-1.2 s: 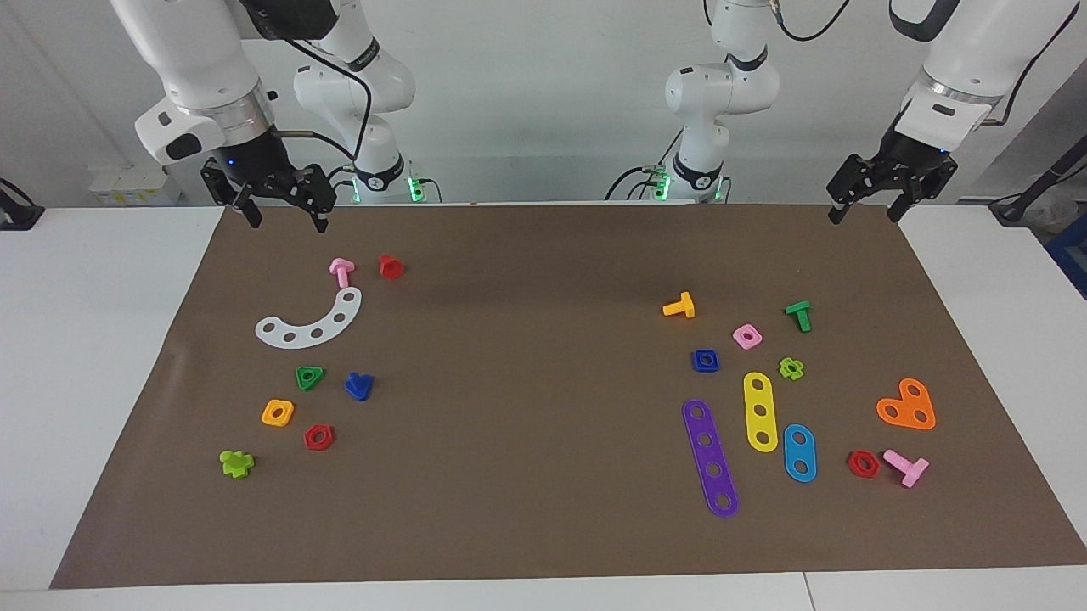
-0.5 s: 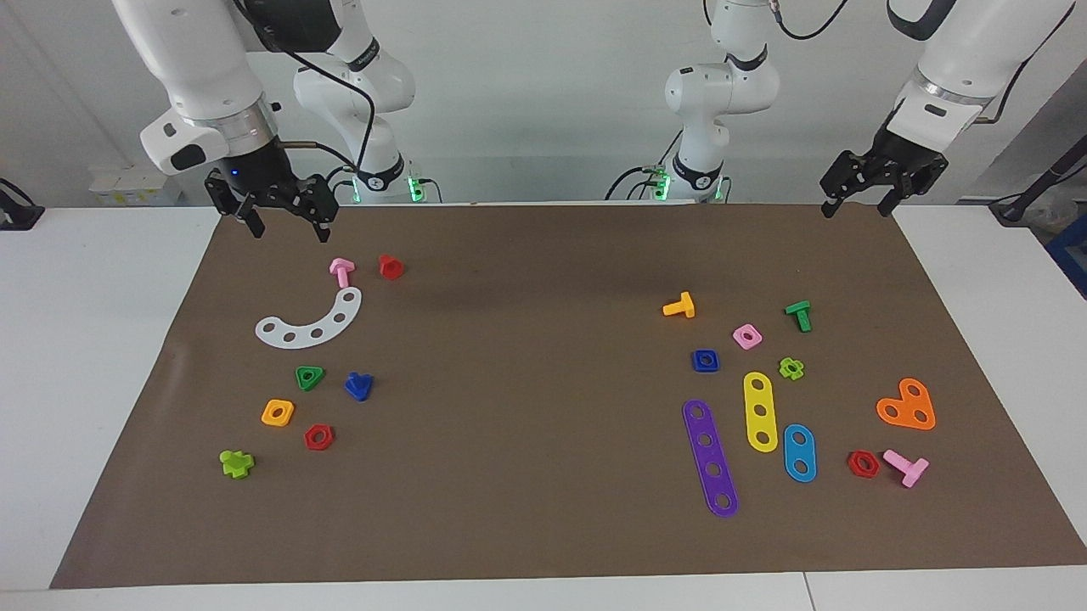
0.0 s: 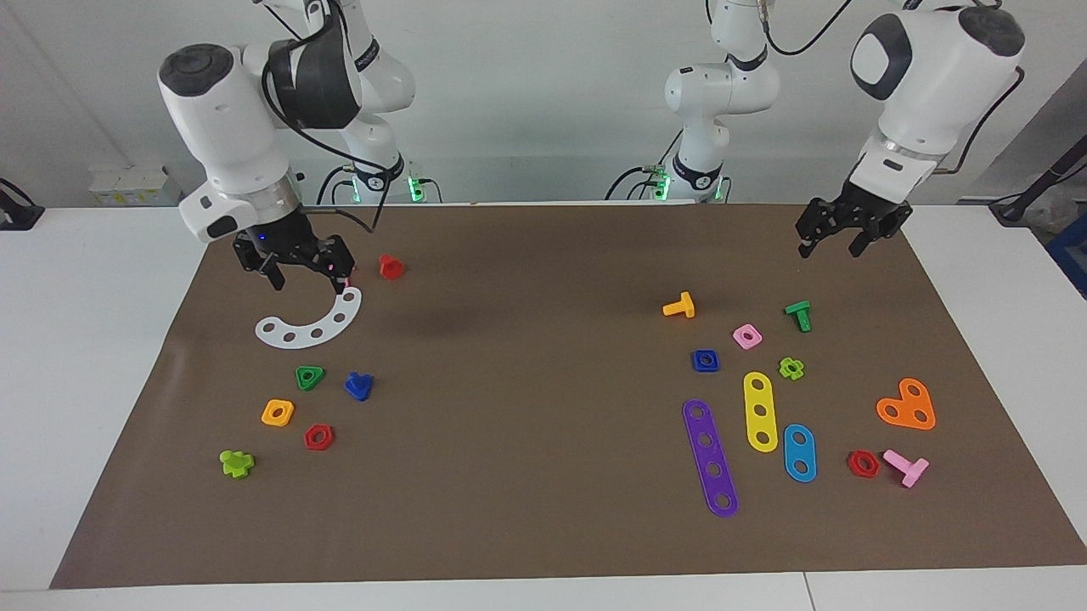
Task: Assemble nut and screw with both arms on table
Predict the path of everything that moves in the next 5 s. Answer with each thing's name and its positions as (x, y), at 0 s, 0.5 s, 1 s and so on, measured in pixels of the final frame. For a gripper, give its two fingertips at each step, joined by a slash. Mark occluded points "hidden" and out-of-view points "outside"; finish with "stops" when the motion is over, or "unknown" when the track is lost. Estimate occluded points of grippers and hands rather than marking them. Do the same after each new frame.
blue screw: (358, 385) (358, 385) (358, 385) (358, 386) (360, 387) (409, 382) (489, 365) (535, 353) (545, 353) stops
blue square nut: (705, 360) (705, 360) (705, 360) (705, 360) (705, 360) (706, 360) (711, 361) (722, 362) (715, 364) (674, 363) (604, 349)
robot's left gripper: (807, 255)/(854, 253) (734, 318)/(777, 317) (709, 335)/(749, 334) (698, 355)/(737, 354) (686, 365)/(725, 363) (690, 365)/(725, 366) (699, 368)/(721, 369) (717, 366)/(740, 366) (709, 370)/(733, 369) (664, 370)/(687, 369) (593, 356)/(617, 355)
robot's right gripper: (283, 287)/(339, 291) (305, 352)/(356, 355) (322, 379)/(367, 382) (336, 381)/(374, 383) (352, 384)/(363, 384) (386, 383)/(396, 384) (493, 358)/(503, 359) (531, 352)/(541, 354) (535, 346)/(557, 352) (464, 325)/(511, 339) (336, 291)/(387, 303)

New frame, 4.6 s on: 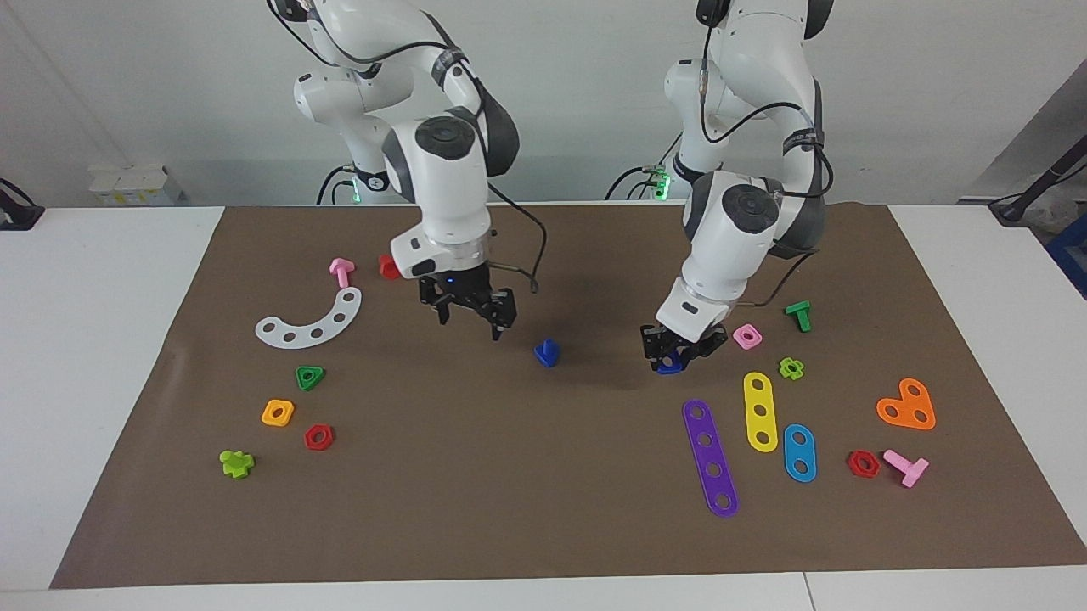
blue square nut: (669, 362) (596, 348) (566, 345) (551, 345) stops
robot's left gripper: (657, 369)/(681, 368) (585, 354)/(608, 353) (526, 343)/(548, 343) (543, 347)/(565, 345) (539, 352)/(562, 351) (536, 345)/(558, 344) (536, 346)/(558, 344) (533, 342)/(579, 337) (726, 313)/(774, 299) (865, 256)/(915, 245) (857, 238)/(912, 229)
robot's right gripper: (448, 322)/(496, 336) (323, 287)/(374, 299) (248, 257)/(306, 264) (229, 241)/(290, 246) (243, 234)/(303, 238) stops

